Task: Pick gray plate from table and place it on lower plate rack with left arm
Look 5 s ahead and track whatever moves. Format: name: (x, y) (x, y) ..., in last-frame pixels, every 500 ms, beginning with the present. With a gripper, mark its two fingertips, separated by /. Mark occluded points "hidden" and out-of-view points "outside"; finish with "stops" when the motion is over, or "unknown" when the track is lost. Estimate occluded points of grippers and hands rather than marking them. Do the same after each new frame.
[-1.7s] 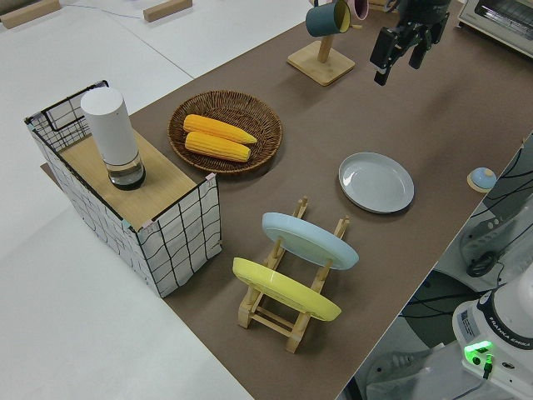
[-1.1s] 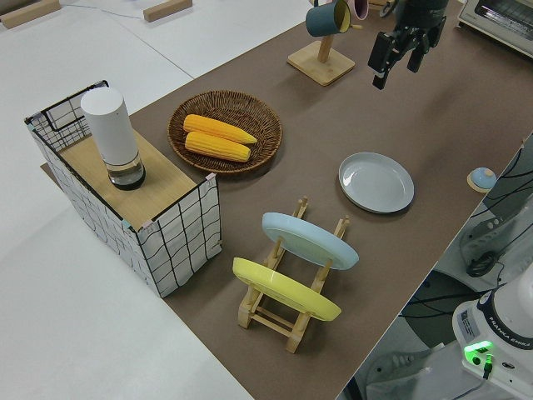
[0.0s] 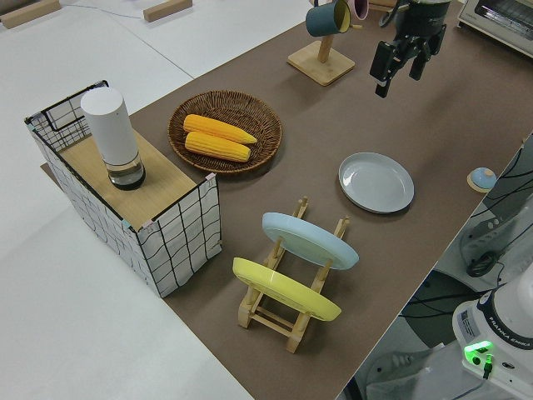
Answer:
robot's left gripper: (412, 79)/(381, 95) (406, 98)/(378, 114) (392, 125)/(365, 141) (382, 145)/(357, 161) (373, 159)/(348, 175) (363, 166)/(338, 182) (357, 172)/(332, 188) (355, 174)/(330, 190) (354, 175)/(331, 191) (345, 183)/(339, 187) (343, 184)/(342, 185)

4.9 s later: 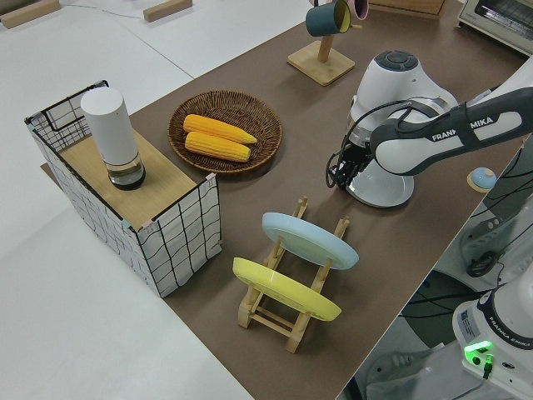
gray plate: (376, 179) (382, 172) (388, 165) (407, 149) (419, 137) (420, 132) (415, 130) (406, 129) (393, 139) (378, 151) (364, 163)
robot's left gripper: (344, 184)/(340, 186) (344, 184)/(343, 185) (357, 176)/(356, 177) (380, 154)/(380, 154) (399, 136)/(399, 136) (398, 129)/(398, 130) (398, 126)/(398, 126) (399, 115)/(399, 115) (395, 116)/(395, 115) (389, 133)/(389, 133) (374, 145)/(374, 145)

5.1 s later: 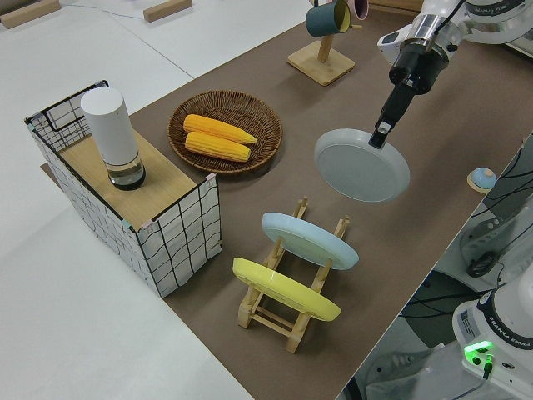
gray plate: (362, 165) (352, 177) (343, 189) (334, 200) (330, 203) stops
robot's left gripper: (372, 146)/(372, 146) (356, 164)/(356, 164) (346, 180)/(347, 180) (344, 183)/(344, 183) (342, 185)/(348, 177) (339, 169)/(351, 157) (350, 122)/(364, 121) (376, 103)/(378, 107) (374, 72)/(361, 87) (375, 49)/(357, 69) (382, 23)/(360, 42)

